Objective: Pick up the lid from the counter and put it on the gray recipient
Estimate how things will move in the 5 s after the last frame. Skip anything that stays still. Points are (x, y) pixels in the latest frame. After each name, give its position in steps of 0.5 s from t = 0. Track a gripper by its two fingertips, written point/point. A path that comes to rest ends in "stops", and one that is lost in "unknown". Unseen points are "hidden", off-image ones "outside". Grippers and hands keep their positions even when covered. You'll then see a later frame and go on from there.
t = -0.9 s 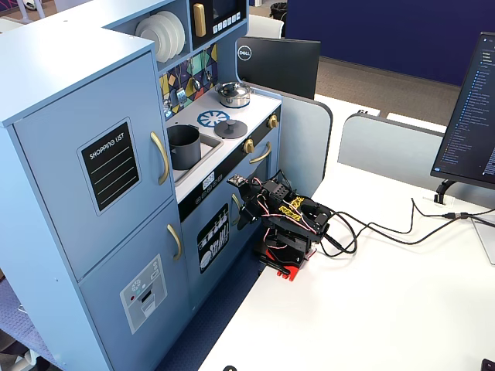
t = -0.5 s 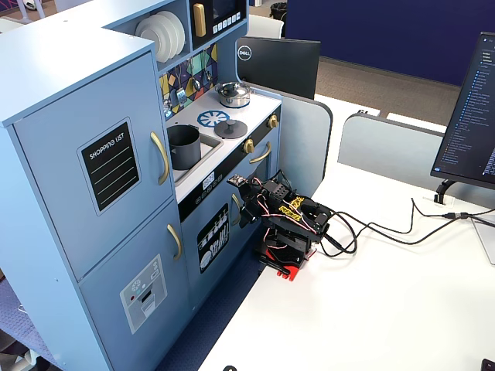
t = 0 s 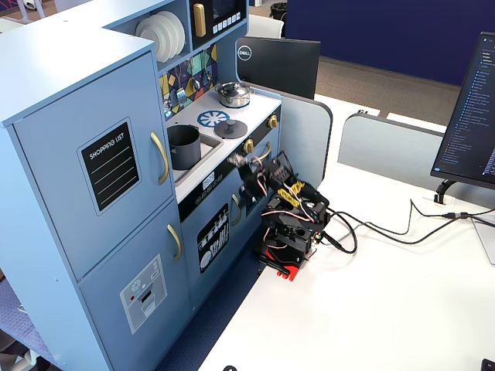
gray round lid with knob: (230, 128) (230, 128) (230, 128) (230, 128) (230, 128) (230, 128) (230, 127) (224, 118) (196, 114) (182, 127) (182, 134)
black robot gripper: (239, 206)/(247, 209) (236, 151)/(244, 150) (229, 128)/(244, 125) (222, 127)/(242, 122) (219, 125)/(239, 120) (219, 123)/(236, 120) (223, 122)/(233, 120) (219, 114)/(225, 111) (192, 110)/(197, 107) (176, 124)/(181, 119) (174, 131)/(179, 126)

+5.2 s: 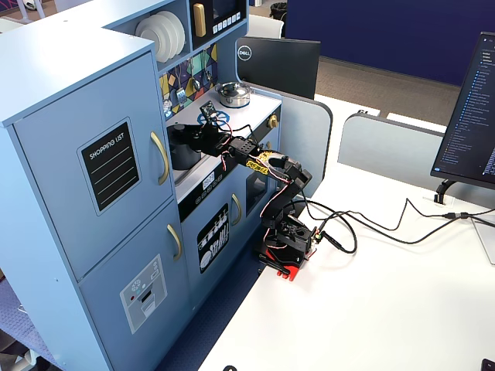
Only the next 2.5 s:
black robot gripper: (173, 131)/(179, 126) (176, 131)/(184, 124) (175, 136)/(187, 127) (174, 142)/(189, 130) (210, 188)/(218, 183) (238, 224)/(241, 225)

